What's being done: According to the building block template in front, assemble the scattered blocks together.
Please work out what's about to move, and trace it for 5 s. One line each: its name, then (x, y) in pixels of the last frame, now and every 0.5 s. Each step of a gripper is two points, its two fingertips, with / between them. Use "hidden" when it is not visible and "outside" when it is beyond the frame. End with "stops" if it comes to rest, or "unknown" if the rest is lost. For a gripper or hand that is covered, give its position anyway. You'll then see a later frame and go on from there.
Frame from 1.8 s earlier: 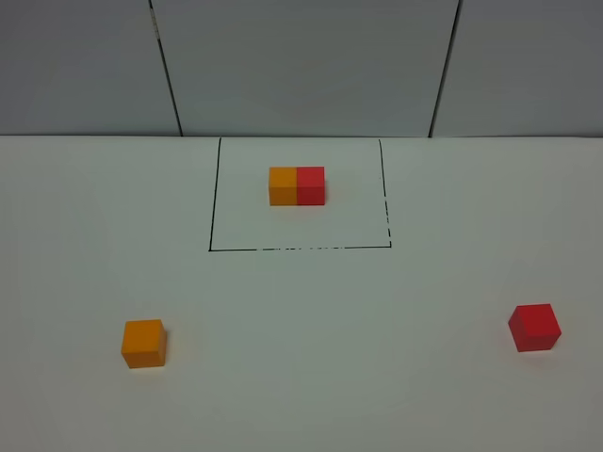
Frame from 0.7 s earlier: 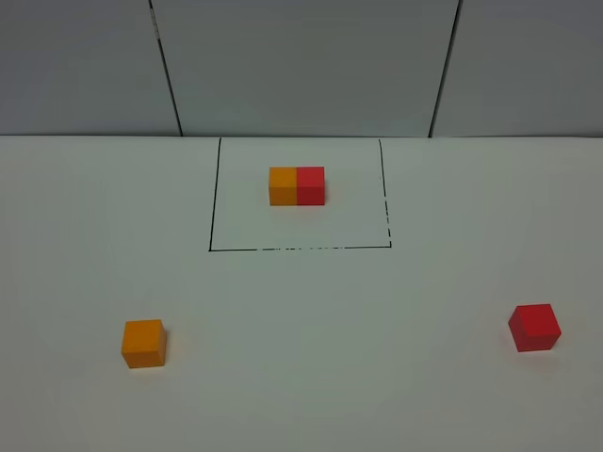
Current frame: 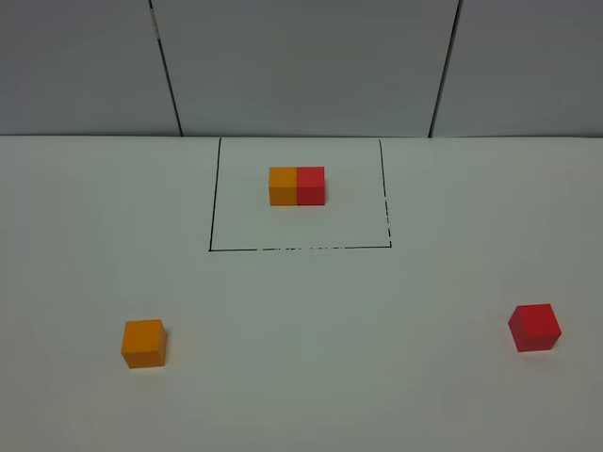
left gripper: outside outside outside (36, 323)/(113, 315) (56, 331)/(133, 326) (77, 340)/(152, 336) (94, 344)/(165, 340) (108, 345)/(178, 339) (114, 356)/(181, 349) (115, 363)/(170, 358) (119, 358)/(164, 359)

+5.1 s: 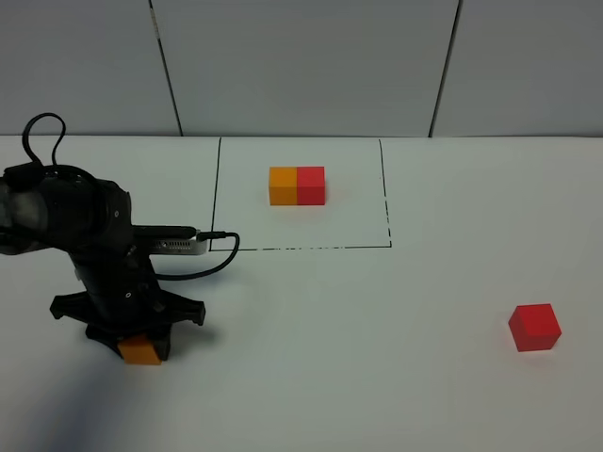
orange cube: (140, 341) (174, 294) (214, 284) (261, 292) (273, 304) (280, 298) (288, 303) (293, 302) stops
left gripper: (121, 356)/(164, 359) (156, 293)/(186, 316) (206, 281)/(212, 314) (256, 291)/(251, 326) (269, 299)/(263, 333) (278, 293)/(275, 326) (287, 300)/(285, 333) (292, 299)/(291, 333) (294, 297)/(293, 331) (292, 298)/(291, 332) (292, 282)/(293, 316)

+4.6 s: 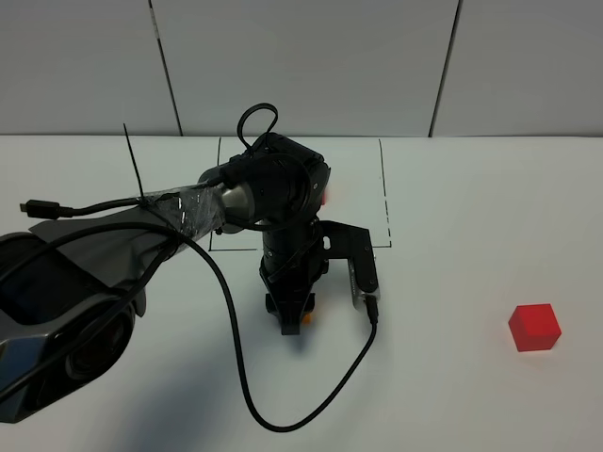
left gripper: (292, 299)/(290, 332) (292, 278)/(293, 312) (292, 258)/(296, 292) (292, 238)/(300, 272) (86, 144)/(149, 169) outside outside outside outside outside outside

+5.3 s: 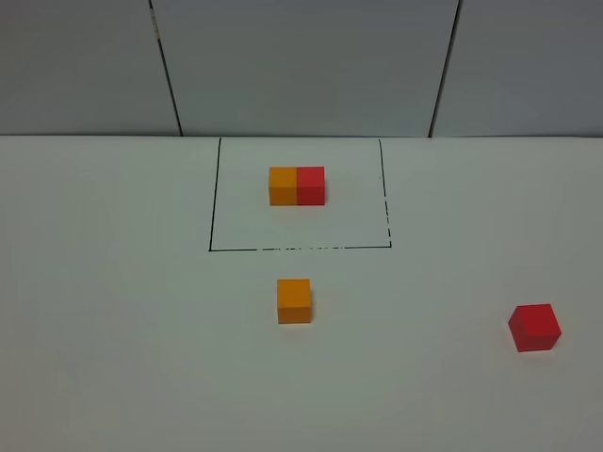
right gripper: outside outside outside outside outside outside outside (582, 325)/(601, 322) (497, 329)/(594, 326) (489, 333)/(584, 327) (482, 337)/(574, 328)

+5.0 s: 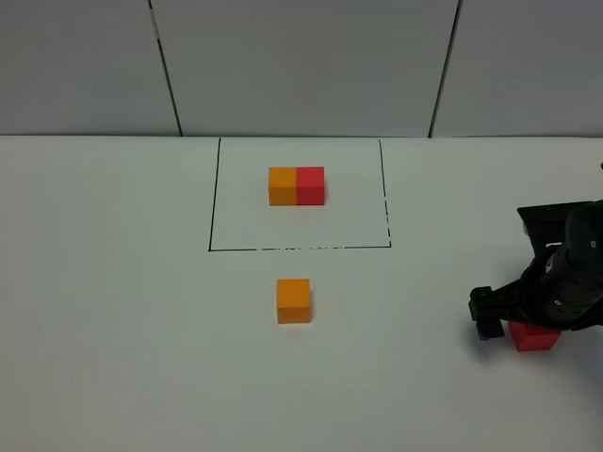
red cube: (534, 328) (534, 328) (534, 328) (534, 328) (534, 328) (534, 328) (534, 330) (530, 336) (479, 323) (417, 303) (375, 298)
right gripper: (482, 337)/(574, 328) (490, 332)/(580, 322) (488, 343)/(574, 333) (490, 342)/(577, 330) (488, 346)/(573, 334) (487, 347)/(570, 334) (507, 350)/(558, 341) (513, 360)/(546, 340) (474, 350)/(491, 323) (424, 335)/(425, 303) (383, 330)/(379, 296)

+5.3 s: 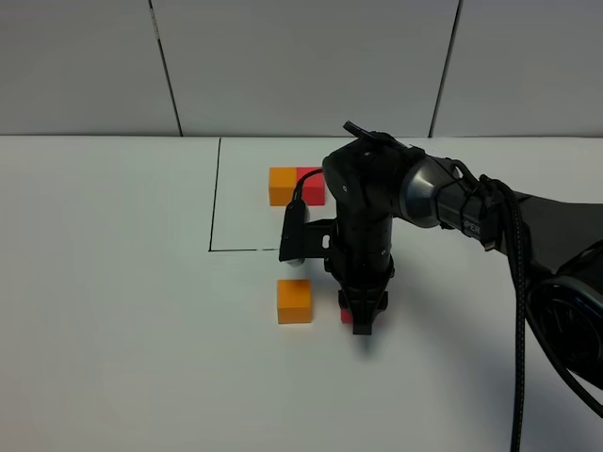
red cube: (357, 301) (350, 300) (348, 300) (344, 300) (341, 300) (336, 301) (331, 301) stops
right gripper: (362, 332)/(360, 299) (353, 334)/(353, 299) (350, 335)/(350, 299) (349, 335)/(348, 299) (348, 335)/(345, 299) (344, 337)/(341, 301) (339, 338)/(336, 302) (337, 338)/(334, 301) (335, 335)/(333, 298) (328, 318)/(331, 281) (321, 301)/(329, 264)

